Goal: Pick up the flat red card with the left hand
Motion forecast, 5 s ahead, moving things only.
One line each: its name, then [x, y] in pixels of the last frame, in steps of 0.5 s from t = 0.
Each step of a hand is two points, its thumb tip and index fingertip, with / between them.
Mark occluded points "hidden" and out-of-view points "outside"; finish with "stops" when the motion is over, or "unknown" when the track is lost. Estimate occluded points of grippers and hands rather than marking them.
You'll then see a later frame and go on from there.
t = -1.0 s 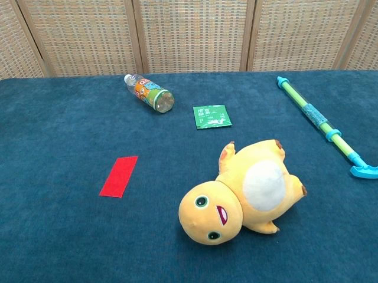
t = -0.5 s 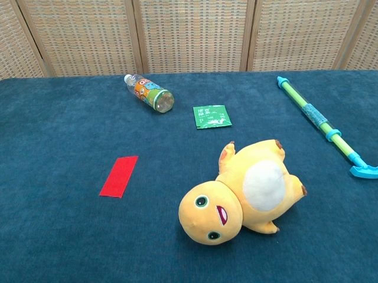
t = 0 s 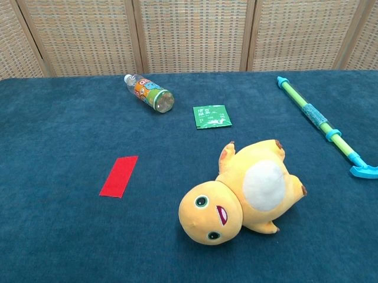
left robot hand: outside outside outside [30, 178]/[63, 107] [69, 188]/[100, 129] [86, 196]/[115, 140] [97, 196]/[124, 142] [106, 200]/[132, 146] [111, 201]/[138, 149] [113, 191]/[138, 144] [108, 180]/[133, 136]

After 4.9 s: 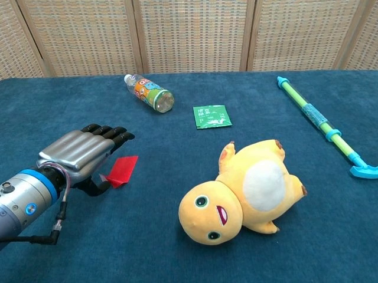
left robot hand: [109, 183]/[133, 137] [106, 173]/[130, 136] [101, 182]/[126, 140] [99, 195]/[125, 143] [104, 194]/[130, 146] [108, 192]/[130, 152] [113, 188]/[121, 173] [110, 186]/[117, 179] [111, 182]/[116, 179] [111, 180]/[115, 175] [113, 165]/[116, 159]

